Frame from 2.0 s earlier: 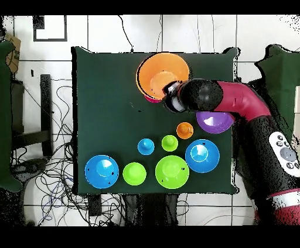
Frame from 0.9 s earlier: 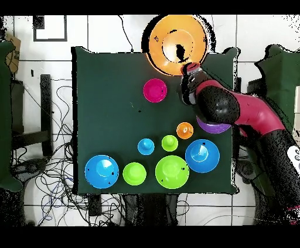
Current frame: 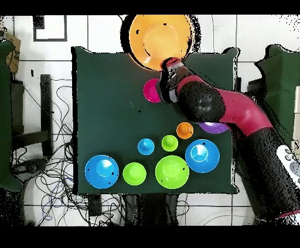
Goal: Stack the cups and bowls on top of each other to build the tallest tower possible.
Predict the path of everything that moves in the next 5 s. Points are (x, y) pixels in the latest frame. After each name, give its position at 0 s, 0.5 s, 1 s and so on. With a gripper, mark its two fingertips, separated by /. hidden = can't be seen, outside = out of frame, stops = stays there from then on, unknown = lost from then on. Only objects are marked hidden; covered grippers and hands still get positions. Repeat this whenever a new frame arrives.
large orange bowl: (160, 40) (147, 55) (143, 81) (153, 80) (164, 73) (182, 72) (181, 54) (168, 38) (155, 37) (164, 34) (163, 38)
gripper: (166, 64)/(166, 64) (148, 80)/(148, 80) (150, 103)/(150, 103) (162, 101)/(162, 101) (167, 96)/(167, 96) (181, 103)/(181, 103) (191, 87)/(191, 87) (179, 67)/(179, 67) (169, 66)/(169, 66) (174, 65)/(174, 65) (172, 65)/(172, 65)

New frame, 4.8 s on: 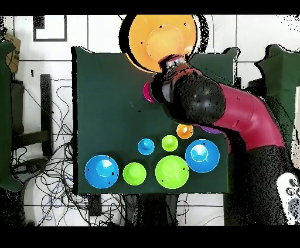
large orange bowl: (162, 38) (166, 38) (163, 42) (156, 54) (155, 60) (160, 63) (159, 66) (156, 70) (154, 75) (154, 81) (153, 87)
gripper: (173, 65)/(173, 65) (172, 64)/(172, 64) (168, 67)/(168, 67) (158, 78)/(158, 78) (158, 84)/(158, 84) (161, 86)/(161, 86) (160, 88)/(160, 88) (157, 91)/(157, 91) (155, 95)/(155, 95) (156, 101)/(156, 101) (157, 106)/(157, 106)

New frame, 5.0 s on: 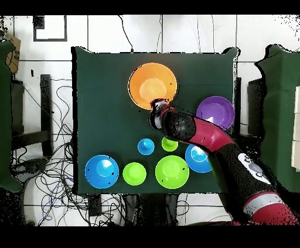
large orange bowl: (153, 87) (155, 88) (157, 89) (156, 88) (156, 88) (154, 87) (153, 87) (144, 97) (141, 101) (144, 99) (145, 99)
pink cup: hidden hidden hidden hidden hidden hidden hidden hidden (152, 89) (157, 86) (160, 84)
gripper: (157, 106)/(157, 106) (162, 107)/(162, 107) (164, 107)/(164, 107) (163, 107)/(163, 107) (162, 106)/(162, 106) (160, 105)/(160, 105) (160, 106)/(160, 106) (158, 106)/(159, 111) (159, 103)/(161, 111) stops

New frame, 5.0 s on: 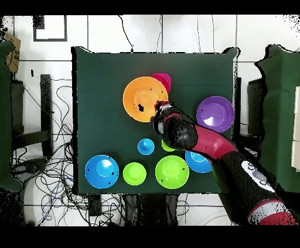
gripper: (161, 102)/(163, 110) (164, 98)/(166, 107) (171, 94)/(173, 105) (196, 87)/(198, 98) (220, 89)/(220, 100) (217, 93)/(218, 103) (210, 96)/(211, 105) (201, 101)/(203, 110) (192, 106)/(193, 115) (185, 105)/(187, 114) (180, 105)/(182, 114)

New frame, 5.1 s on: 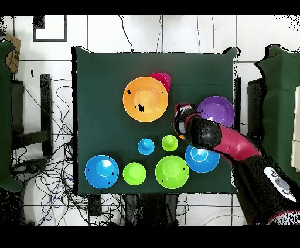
small orange cup: (185, 131) hidden (185, 131) (185, 131) (185, 127) (182, 121) (179, 123) (177, 125) stops
gripper: (180, 106)/(182, 114) (183, 109)/(185, 118) (202, 114)/(204, 123) (202, 118)/(205, 128) (187, 123)/(189, 131) (191, 112)/(194, 120) (189, 118)/(191, 126) (185, 124)/(187, 132) (191, 127)/(193, 135) (195, 125)/(196, 133) (188, 121)/(190, 129)

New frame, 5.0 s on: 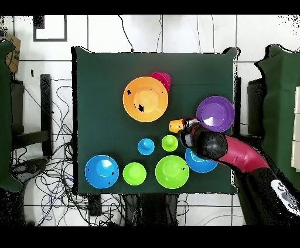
gripper: (187, 121)/(189, 130) (181, 122)/(184, 131) (170, 124)/(173, 133) (161, 129)/(165, 138) (163, 133)/(166, 141) (166, 137)/(169, 145) (169, 141)/(170, 142) (171, 139)/(171, 139) (178, 132)/(178, 132) (184, 129)/(184, 129) (177, 109)/(177, 109)

